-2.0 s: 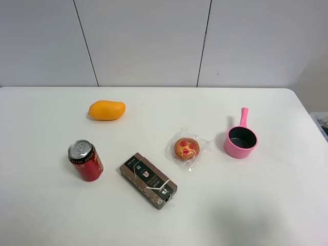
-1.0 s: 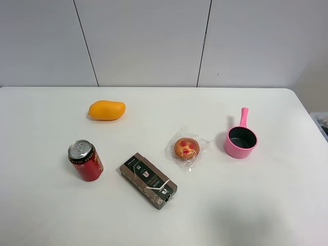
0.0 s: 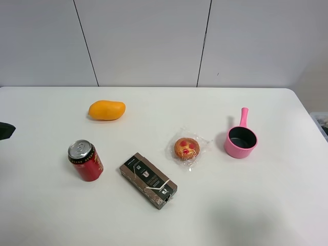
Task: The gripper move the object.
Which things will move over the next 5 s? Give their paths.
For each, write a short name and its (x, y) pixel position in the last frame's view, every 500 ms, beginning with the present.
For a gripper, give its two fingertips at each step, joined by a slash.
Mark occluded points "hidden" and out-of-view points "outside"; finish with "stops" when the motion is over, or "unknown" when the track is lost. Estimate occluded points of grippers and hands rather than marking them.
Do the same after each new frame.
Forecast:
orange mango: (107, 110) (107, 110) (107, 110) (107, 110) (107, 110) (107, 110) (107, 110) (107, 110) (107, 111) (108, 106) (134, 93)
black robot gripper: (14, 130)/(15, 128) (44, 110)/(45, 108) (73, 94)/(74, 92) (90, 102)/(90, 100) (95, 113)/(95, 111) (100, 123)/(100, 114) (111, 121)/(112, 108) (112, 122)/(113, 109) (112, 121)/(112, 108) (113, 115)/(113, 102) (145, 101)/(138, 88)

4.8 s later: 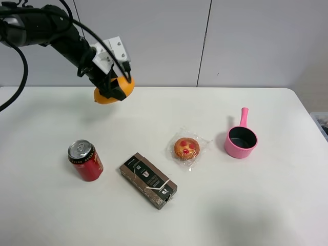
orange mango: (114, 90) (164, 97) (205, 134) (211, 157) (214, 170) (213, 173) (210, 173) (209, 172) stops
black robot gripper: (124, 98)/(117, 87) (177, 106)/(169, 91) (215, 149)/(209, 130) (218, 174)/(213, 154) (222, 186)/(214, 166) (229, 186)/(214, 168) (226, 187)/(211, 168) (227, 185)/(209, 166) (228, 184)/(207, 164) (229, 164)/(208, 144) (156, 93)/(140, 81)

